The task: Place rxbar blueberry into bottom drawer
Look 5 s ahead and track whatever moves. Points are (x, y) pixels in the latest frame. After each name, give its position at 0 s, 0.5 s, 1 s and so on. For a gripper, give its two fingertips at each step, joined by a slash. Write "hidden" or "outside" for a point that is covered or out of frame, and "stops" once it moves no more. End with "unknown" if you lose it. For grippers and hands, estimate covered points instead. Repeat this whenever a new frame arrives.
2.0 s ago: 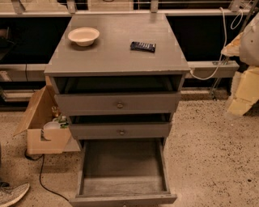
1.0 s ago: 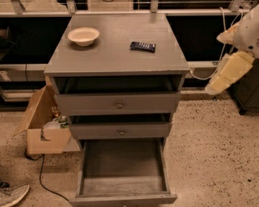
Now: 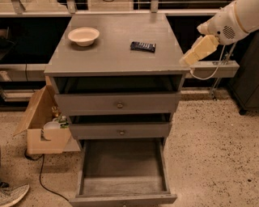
robot gripper with yellow fingers: (182, 63)/(198, 28) (171, 57)/(185, 25) (155, 53)/(172, 25) (144, 51)/(164, 27) (140, 51)/(161, 29) (136, 50)/(157, 31) (133, 53)/(153, 34) (133, 55)/(153, 36) (133, 55)/(153, 38) (137, 48)/(149, 39) (142, 38)/(145, 35)

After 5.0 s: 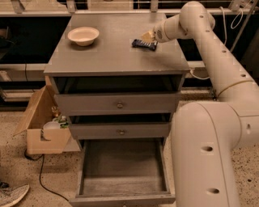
dark blue rxbar snack bar: (144, 45) (144, 45) (144, 45) (144, 45) (144, 45) (144, 45) (143, 45) (139, 46) (136, 46) (134, 43) (129, 37)
robot gripper with yellow fingers: (142, 38)/(145, 35) (140, 35)/(142, 32) (142, 36)/(145, 33) (144, 40)/(152, 34) (140, 45)/(156, 33) (135, 50)/(156, 34) (132, 53)/(154, 35) (132, 53)/(149, 37) (136, 49)/(142, 42) (136, 45)/(139, 40) (132, 38)/(135, 34)

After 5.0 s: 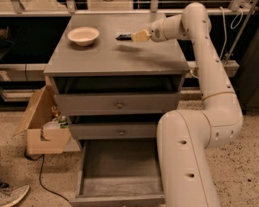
dark blue rxbar snack bar: (129, 37) (129, 28) (130, 25) (135, 28) (140, 31) (147, 18) (144, 17) (138, 40) (131, 66) (127, 84) (127, 102)
robot gripper with yellow fingers: (132, 38)/(135, 34) (132, 28)/(135, 24) (133, 25)/(136, 21) (139, 27)/(142, 22) (144, 30)/(149, 24) (153, 17)/(158, 10) (151, 15)/(156, 8) (143, 38)/(149, 29) (136, 64)/(142, 55) (131, 81)/(136, 73) (132, 99)/(137, 91)

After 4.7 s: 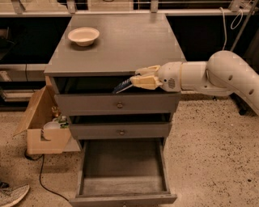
dark blue rxbar snack bar: (127, 84) (127, 111) (126, 134) (125, 149) (124, 150) (122, 152) (121, 156) (121, 161) (120, 163) (122, 168) (127, 183)
robot gripper with yellow fingers: (131, 81)/(136, 73) (132, 108)/(137, 99) (131, 132)/(135, 125) (129, 148)/(132, 142) (128, 149)/(131, 143) (125, 151)/(128, 145) (124, 154)/(127, 149) (124, 158)/(127, 154) (122, 160)/(126, 156) (120, 162)/(128, 155) (117, 166)/(136, 152)

